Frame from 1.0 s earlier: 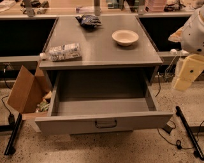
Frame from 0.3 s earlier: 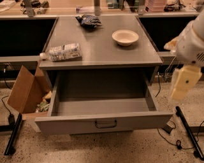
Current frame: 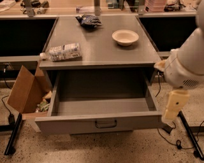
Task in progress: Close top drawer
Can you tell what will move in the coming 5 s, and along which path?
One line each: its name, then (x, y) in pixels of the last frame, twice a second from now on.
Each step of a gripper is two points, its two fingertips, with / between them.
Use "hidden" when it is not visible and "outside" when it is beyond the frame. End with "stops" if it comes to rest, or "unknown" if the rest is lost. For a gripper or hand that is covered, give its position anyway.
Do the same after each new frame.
robot gripper with yellow fingers: (155, 66)/(166, 122) (146, 87)/(160, 142) (145, 90)/(159, 145) (142, 99)/(155, 146) (139, 123)/(145, 148) (139, 135)/(142, 145) (139, 135)/(140, 140) (139, 130)/(140, 134) (139, 129)/(141, 133) (139, 128)/(140, 134) (139, 123)/(142, 145)

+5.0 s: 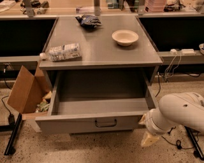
grey top drawer: (104, 101) (102, 91) (102, 90) (102, 90) (102, 90) (102, 90) (102, 89) (102, 88) (102, 87) (102, 84) (101, 81)
robot gripper with yellow fingers: (139, 123)/(142, 145) (139, 110)/(146, 150) (139, 110)/(143, 143) (136, 109)/(137, 120) (132, 106)/(133, 110) (129, 106)/(130, 109) (128, 107)/(129, 110) (128, 106)/(129, 112) (128, 104)/(130, 118) (131, 99)/(134, 121) (134, 94)/(138, 124)

